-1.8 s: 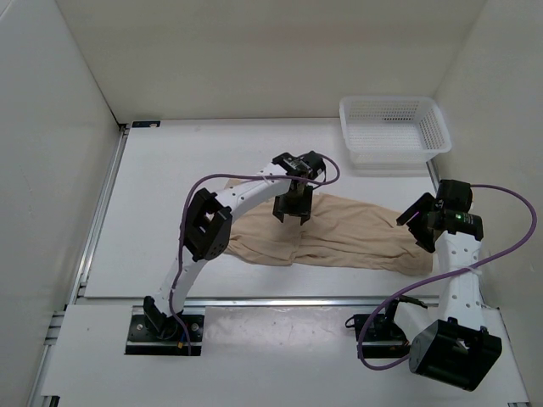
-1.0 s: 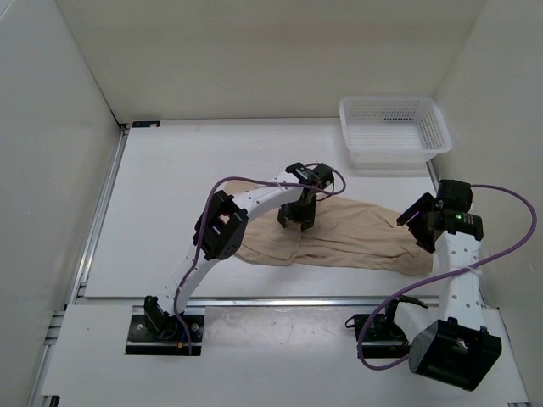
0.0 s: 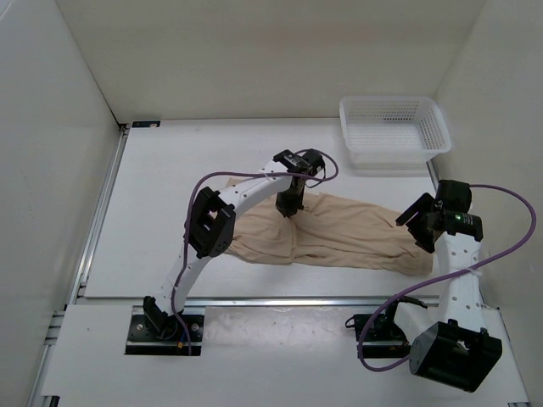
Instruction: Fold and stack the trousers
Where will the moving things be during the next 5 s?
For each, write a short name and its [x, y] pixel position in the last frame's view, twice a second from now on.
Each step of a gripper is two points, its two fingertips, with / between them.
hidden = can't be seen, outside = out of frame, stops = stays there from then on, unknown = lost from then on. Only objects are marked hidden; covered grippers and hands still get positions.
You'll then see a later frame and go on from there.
robot's left gripper: [287, 217]/[287, 217] [293, 203]/[293, 203] [300, 198]/[327, 198] [301, 213]/[301, 213] [300, 236]/[311, 240] [298, 236]/[298, 236] [299, 229]/[299, 229] [303, 230]/[303, 230] [291, 246]/[314, 255] [244, 192]/[266, 188] [210, 222]/[232, 216]

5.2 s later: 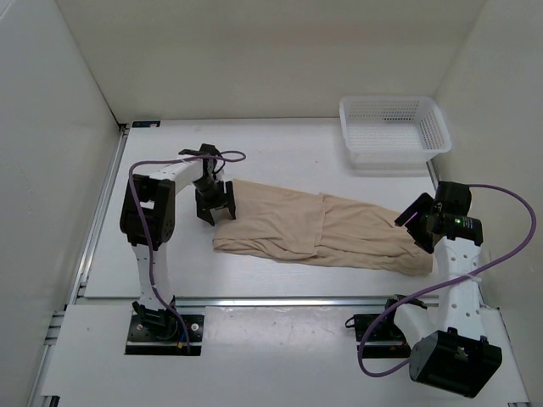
beige trousers: [317, 227] [303, 223] [280, 215] [274, 214] [292, 222] [292, 222] [292, 222] [292, 229] [295, 235] [300, 238] [300, 238]
robot's left gripper: [216, 224]/[235, 219] [216, 205]/[216, 205] [195, 161]/[195, 161] [274, 162]/[274, 162] [291, 219]/[307, 222] [244, 213]/[244, 213] [219, 197]/[220, 196] [222, 199]/[223, 198] [232, 205]/[234, 205] [264, 230]/[264, 230] [265, 236]/[265, 236]
robot's right gripper: [398, 224]/[416, 240] [396, 223]/[413, 239] [392, 226]/[408, 242] [392, 226]/[408, 242] [391, 225]/[405, 239] [324, 211]/[340, 212] [305, 233]/[309, 233] [315, 250]/[315, 250] [308, 241]/[323, 238] [314, 230]/[326, 228] [326, 232]/[326, 232]

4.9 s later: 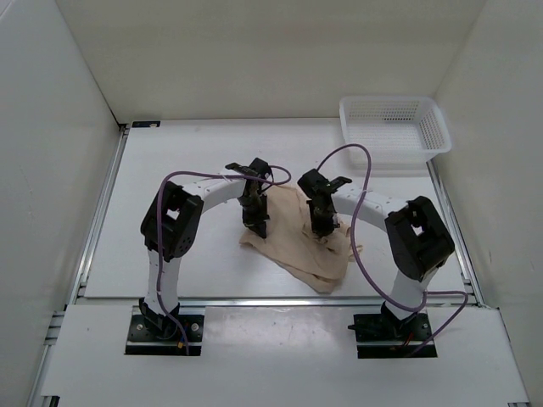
beige trousers: [300, 238] [302, 238] [303, 238] [303, 238] [296, 241] [284, 247] [284, 247] [283, 248] [284, 247] [284, 245] [281, 237]
robot's left gripper: [265, 236]/[265, 236] [265, 236]/[265, 236] [265, 237]/[265, 237] [270, 219]/[270, 219] [263, 232]/[263, 232] [240, 234]/[242, 234] [252, 219]/[252, 218] [237, 253]/[238, 253] [241, 241]/[241, 241] [242, 236]/[242, 236] [219, 190]/[242, 183]
robot's right gripper: [322, 234]/[322, 234] [358, 217]/[363, 219] [359, 219]/[361, 220] [332, 252]/[352, 257] [340, 271]/[340, 271] [326, 232]/[326, 232] [323, 227]/[323, 227] [339, 268]/[339, 268] [332, 239]/[332, 239] [320, 242]/[320, 242] [318, 190]/[348, 194]

